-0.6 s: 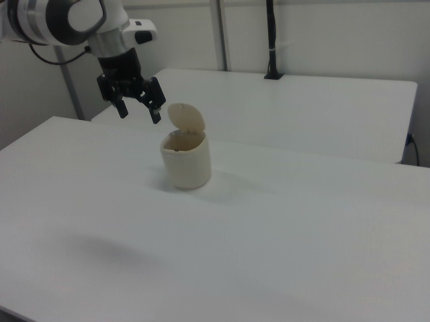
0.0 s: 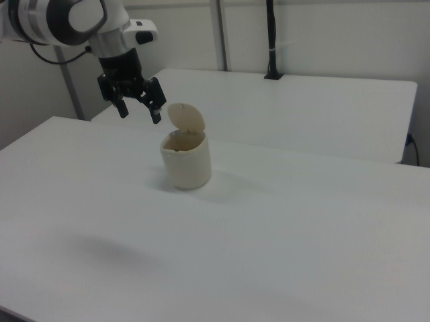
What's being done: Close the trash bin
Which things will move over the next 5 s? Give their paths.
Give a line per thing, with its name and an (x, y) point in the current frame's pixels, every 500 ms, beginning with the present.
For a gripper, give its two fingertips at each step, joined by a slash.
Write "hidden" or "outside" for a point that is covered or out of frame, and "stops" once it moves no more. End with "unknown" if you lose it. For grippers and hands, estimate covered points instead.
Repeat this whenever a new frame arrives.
cream trash bin lid: (186, 118) (186, 118) (186, 118) (186, 118) (186, 119) (185, 121) (184, 127) (183, 137) stops
gripper: (158, 121)/(128, 116) (165, 105)/(144, 92) (188, 88)/(179, 66) (187, 89)/(186, 87) (186, 99)/(186, 99) (187, 106)/(187, 105) (183, 119)/(183, 119) (181, 137)/(181, 136) (180, 142)/(180, 142) (175, 136)/(171, 130) (146, 123)/(129, 110)

